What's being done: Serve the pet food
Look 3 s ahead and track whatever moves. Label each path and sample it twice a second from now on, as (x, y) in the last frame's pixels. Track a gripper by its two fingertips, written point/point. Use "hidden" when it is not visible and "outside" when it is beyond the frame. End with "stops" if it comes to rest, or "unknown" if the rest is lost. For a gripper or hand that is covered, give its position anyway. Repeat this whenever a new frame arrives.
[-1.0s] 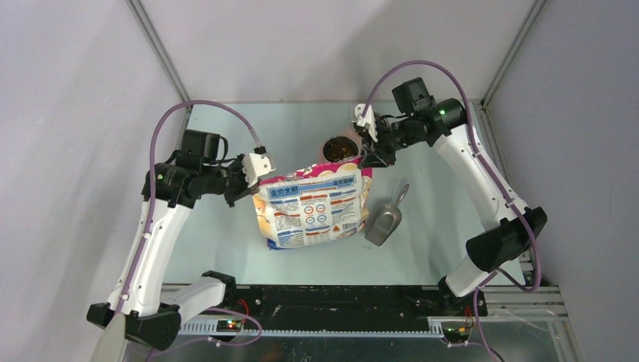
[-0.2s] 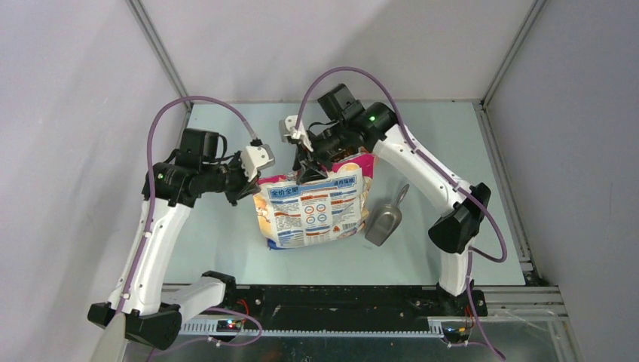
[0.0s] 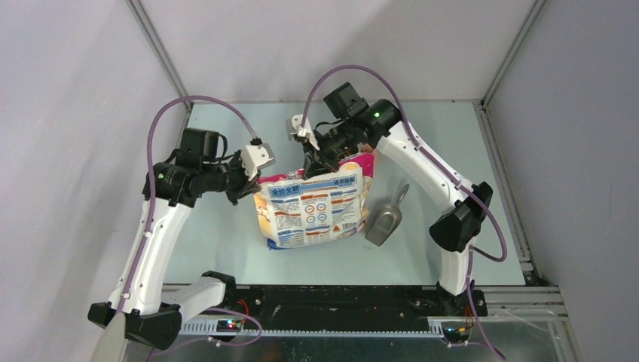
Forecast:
robot's left gripper: (260, 188)/(260, 188) (263, 184)/(263, 184) (262, 185)/(262, 185) (260, 185)/(260, 185) (227, 188)/(236, 197) (209, 188)/(234, 193) (166, 145)/(203, 144)
robot's right gripper: (303, 177)/(303, 177) (325, 171)/(325, 171) (352, 163)/(352, 160) (380, 155)/(380, 155) (401, 160)/(401, 160) (411, 162)/(421, 158) (438, 121)/(471, 117)

